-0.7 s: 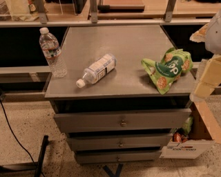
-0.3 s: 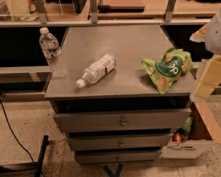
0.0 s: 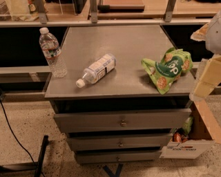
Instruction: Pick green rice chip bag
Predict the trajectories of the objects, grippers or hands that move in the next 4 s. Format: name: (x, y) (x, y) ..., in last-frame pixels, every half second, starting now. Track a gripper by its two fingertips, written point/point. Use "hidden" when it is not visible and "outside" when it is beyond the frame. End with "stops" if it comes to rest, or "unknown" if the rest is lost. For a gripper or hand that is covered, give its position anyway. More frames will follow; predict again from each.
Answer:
green rice chip bag: (168, 69) (168, 69) (168, 69) (168, 69) (168, 69) (167, 69) (166, 68) (165, 66) (165, 65)
robot gripper: (194, 99)/(191, 37) (190, 89)/(184, 33) (186, 84)/(177, 34) (182, 81)/(171, 36) (179, 81)/(168, 42) (176, 82)/(166, 48) (174, 80)/(165, 51) (174, 75)/(166, 52) (173, 71)/(166, 53)

